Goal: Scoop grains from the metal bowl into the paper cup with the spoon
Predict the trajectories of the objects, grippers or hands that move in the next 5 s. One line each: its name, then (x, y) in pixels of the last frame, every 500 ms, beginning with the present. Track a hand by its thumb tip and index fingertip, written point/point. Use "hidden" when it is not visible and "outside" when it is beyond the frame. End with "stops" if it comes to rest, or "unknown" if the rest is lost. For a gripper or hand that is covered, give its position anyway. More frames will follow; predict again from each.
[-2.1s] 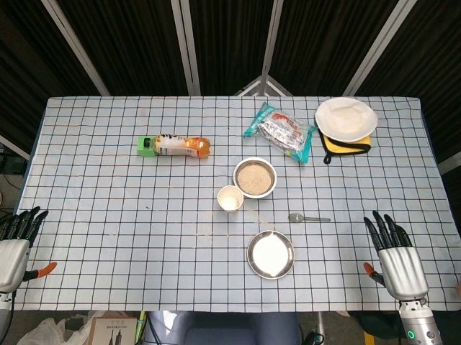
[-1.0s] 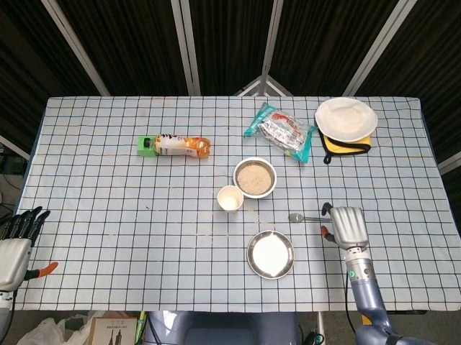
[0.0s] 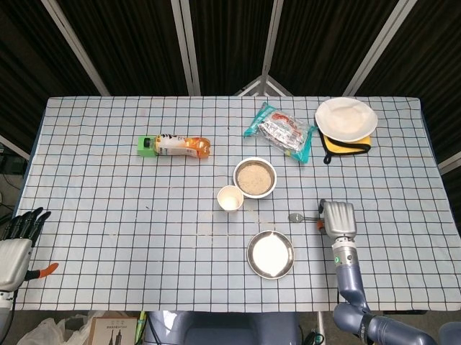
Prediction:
clear plastic spoon: (308, 218) (308, 218) (308, 217) (308, 216) (306, 215) (306, 199) (293, 177) (276, 170) (267, 173) (267, 178) (268, 176)
left robot hand: (58, 264)/(50, 212) (58, 264)/(51, 212) (58, 265)/(51, 213) (59, 265)/(52, 213) (60, 265)/(53, 213) (60, 265)/(53, 213) (63, 266)/(57, 214) (65, 267)/(59, 214) stops
right robot hand: (318, 221)/(321, 213) (319, 221)/(321, 216) (320, 221)/(322, 217) (320, 220)/(322, 216) (321, 218)/(323, 214) (322, 202)/(324, 197) (306, 178)/(306, 172) (286, 170)/(283, 164) (275, 171)/(272, 166) (276, 176)/(274, 171) (280, 177)/(279, 172)

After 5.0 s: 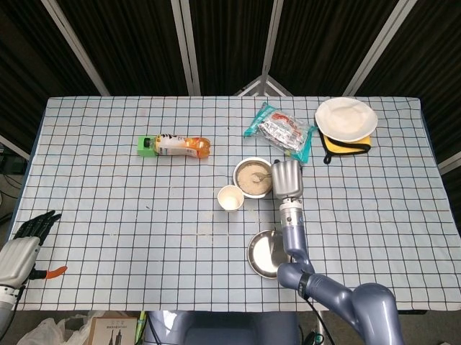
clear plastic spoon: (268, 176) (268, 176) (267, 178) (264, 184) (258, 192) (250, 194) (242, 194) (241, 195) (245, 196) (249, 198) (247, 199)
right robot hand: (280, 177)/(279, 172) (282, 178)/(281, 173) (281, 181)/(281, 175) (278, 186)/(278, 180) (272, 194)/(271, 187) (263, 194)/(261, 188) (253, 192)/(249, 187) (251, 194)/(247, 188) (254, 195)/(249, 190) (258, 198)/(252, 193) (256, 198)/(250, 194)

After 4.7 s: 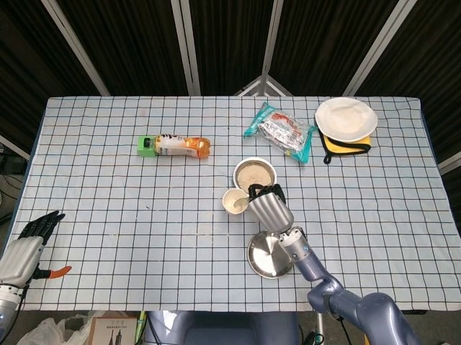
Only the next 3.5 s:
clear plastic spoon: (249, 199) (246, 199) (245, 198) (253, 202) (285, 226) (287, 244) (285, 243) (285, 239)
right robot hand: (258, 198)/(253, 194) (254, 198)/(249, 193) (255, 197)/(250, 193) (263, 201)/(259, 196) (297, 224)/(294, 218) (297, 243)/(295, 236) (298, 241)/(296, 228) (300, 236)/(298, 216)

